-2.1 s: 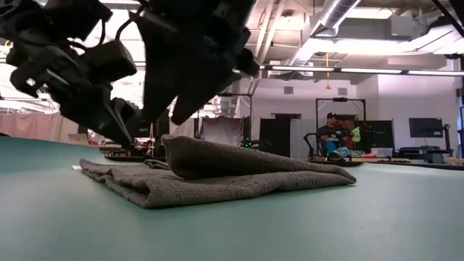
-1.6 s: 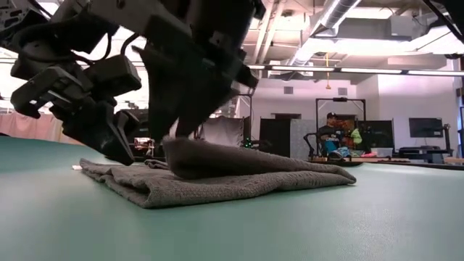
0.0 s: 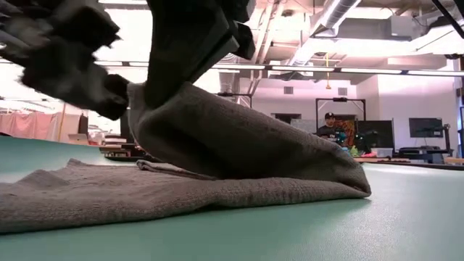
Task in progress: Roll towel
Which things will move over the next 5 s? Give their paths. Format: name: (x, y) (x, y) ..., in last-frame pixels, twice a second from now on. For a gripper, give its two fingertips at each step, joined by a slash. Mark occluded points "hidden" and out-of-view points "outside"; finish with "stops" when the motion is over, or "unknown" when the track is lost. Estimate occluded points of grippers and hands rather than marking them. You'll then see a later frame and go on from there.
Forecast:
gray towel: (181, 167) (180, 165) (176, 154) (171, 143) (183, 152) (189, 161) (182, 166) (174, 170) (159, 175) (148, 181) (144, 183)
robot's left gripper: (96, 108)/(96, 108) (70, 162)/(70, 162) (60, 235)/(60, 235) (91, 226)/(91, 226) (66, 230)/(66, 230) (45, 239)/(45, 239) (55, 236)/(55, 236) (40, 237)/(40, 237) (13, 225)/(13, 225) (8, 215)/(8, 215) (39, 68)/(39, 68)
robot's right gripper: (152, 100)/(154, 100) (152, 98)/(154, 99) (53, 22)/(57, 25) outside/(7, 10) (84, 99)/(88, 101) (81, 106)/(84, 107) (12, 102)/(38, 110) (20, 110)/(78, 127) (86, 47)/(144, 81) (163, 118)/(181, 119) (199, 200)/(212, 193)

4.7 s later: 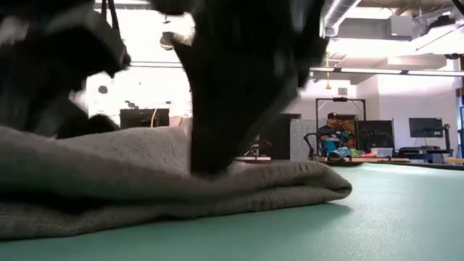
gray towel: (145, 183) (143, 184) (142, 185) (141, 185) (141, 185) (141, 185) (141, 184) (139, 182) (138, 181) (135, 176) (133, 174)
robot's left gripper: (7, 161)/(7, 161) (99, 96)/(99, 96) (125, 128)/(124, 126) (119, 146)/(111, 143) (116, 165)/(108, 165) (113, 165)/(112, 165) (119, 137)/(119, 137) (85, 117)/(85, 117) (61, 115)/(61, 115) (70, 89)/(70, 89) (70, 92)/(70, 92)
robot's right gripper: (198, 178)/(212, 173) (200, 199)/(212, 192) stops

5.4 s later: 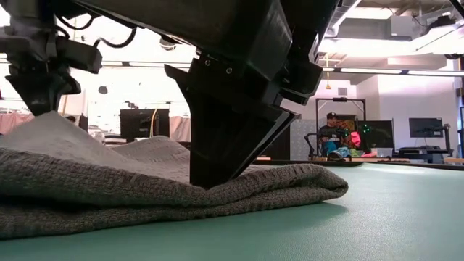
gray towel: (136, 183) (141, 189) (139, 189) (141, 190) (145, 191) (145, 193) (143, 190) (135, 187) stops
robot's left gripper: (50, 125)/(49, 125) (46, 127)/(37, 122) (125, 73)/(124, 71) (103, 164)/(103, 164) (96, 186)/(96, 186) (100, 186)/(100, 186) (107, 176)/(107, 176) (135, 87)/(135, 87) (140, 54)/(140, 54) (151, 75)/(151, 75) (167, 67)/(167, 67)
robot's right gripper: (200, 202)/(212, 195) (200, 202)/(213, 195) (189, 198)/(201, 190) (128, 111)/(143, 111) outside outside outside (127, 63)/(128, 63) (152, 68)/(152, 68) (158, 81)/(158, 81) (193, 85)/(193, 85)

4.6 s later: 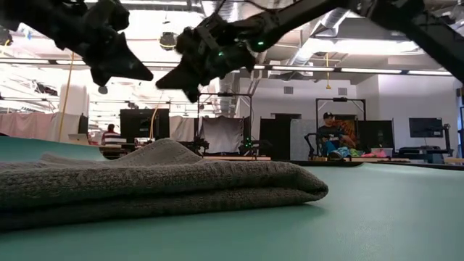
gray towel: (134, 187) (134, 187) (134, 187) (135, 189) (134, 187) (133, 185) (135, 184) (141, 181) (147, 179) stops
robot's left gripper: (154, 74)/(154, 74) (167, 73)/(167, 73) (169, 90)/(169, 90) (164, 98)/(164, 98) (147, 119)/(147, 119) (133, 139)/(133, 139) (131, 142)/(131, 142) (129, 168)/(129, 168) (144, 172)/(144, 172) (192, 125)/(192, 125) (180, 137)/(180, 137)
robot's right gripper: (158, 76)/(158, 76) (191, 92)/(191, 92) (171, 115)/(171, 115) (173, 154)/(173, 154) (179, 150)/(179, 150) (172, 127)/(172, 127) (195, 161)/(195, 161) (199, 165)/(199, 165) (199, 150)/(199, 150) (214, 95)/(214, 95) (211, 129)/(211, 129)

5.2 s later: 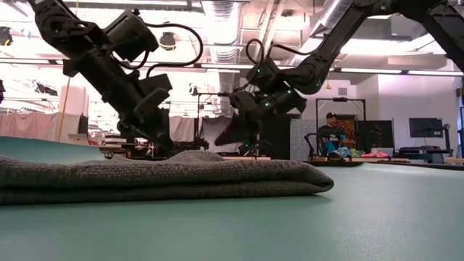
gray towel: (149, 179) (149, 179) (160, 179) (173, 180) (176, 180) (175, 180) (193, 179) (204, 179) (209, 179) (212, 179) (205, 180)
robot's left gripper: (173, 145)/(173, 145) (168, 151)/(168, 151) (191, 169)/(191, 169) (235, 152)/(235, 152) (217, 125)/(217, 125) (207, 160)/(207, 160) (198, 171)/(198, 171) (198, 111)/(198, 111) (181, 138)/(181, 138) (177, 179)/(177, 179) (190, 126)/(190, 126)
robot's right gripper: (214, 137)/(214, 137) (239, 120)/(239, 120) (261, 77)/(261, 77) (272, 83)/(272, 84) (252, 125)/(252, 125) (256, 165)/(256, 165) (259, 167)/(259, 168) (252, 117)/(253, 118) (263, 176)/(264, 176) (263, 162)/(264, 162) (278, 136)/(278, 136)

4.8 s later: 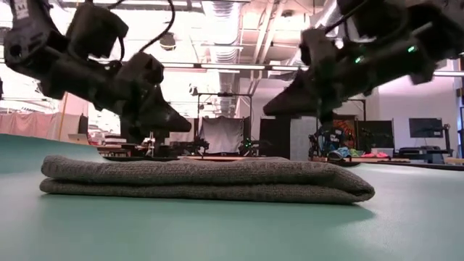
gray towel: (207, 180) (204, 180) (203, 181) (203, 181) (202, 182) (208, 182) (216, 183) (225, 183) stops
robot's left gripper: (189, 127)/(189, 127) (180, 162)/(180, 162) (185, 137)/(185, 137) (156, 77)/(156, 77) (104, 115)/(104, 115) (84, 224)/(84, 224) (99, 140)/(99, 140) outside outside (100, 96)/(45, 130) (110, 145)/(62, 185)
robot's right gripper: (263, 110)/(263, 110) (284, 182)/(285, 183) (278, 123)/(278, 123) (259, 103)/(259, 104) (213, 169)/(214, 170) (247, 228)/(248, 228) (244, 174)/(247, 175) outside (375, 53)/(330, 64) (414, 184)/(331, 150) (415, 195)/(332, 159)

